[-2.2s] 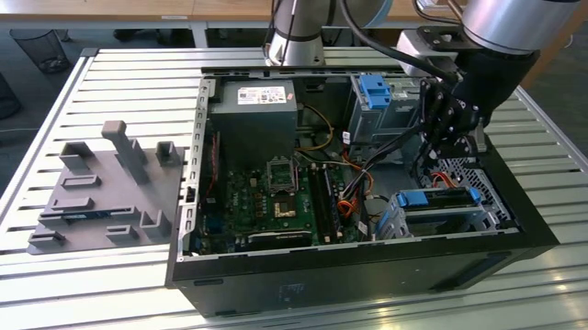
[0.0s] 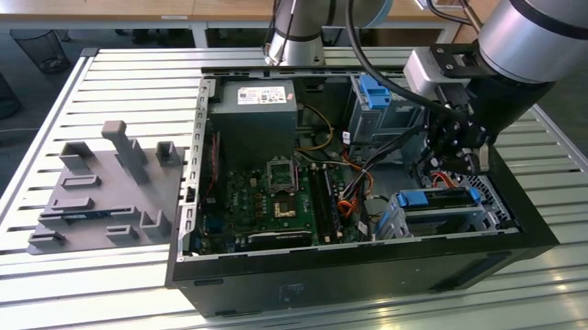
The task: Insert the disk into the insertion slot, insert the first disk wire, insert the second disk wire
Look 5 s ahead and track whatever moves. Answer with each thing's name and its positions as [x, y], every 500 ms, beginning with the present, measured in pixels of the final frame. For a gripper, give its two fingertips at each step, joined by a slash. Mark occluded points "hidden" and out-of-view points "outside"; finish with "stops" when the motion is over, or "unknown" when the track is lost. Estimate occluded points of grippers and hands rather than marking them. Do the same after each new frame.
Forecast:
gripper: [425, 164]/[426, 167] [426, 167]/[427, 170] [427, 170]/[428, 173] [427, 172]/[429, 175] [428, 173]/[429, 177] [430, 178]/[431, 181] [430, 179]/[432, 182] [432, 182]/[433, 185] [434, 185]/[435, 188] stops

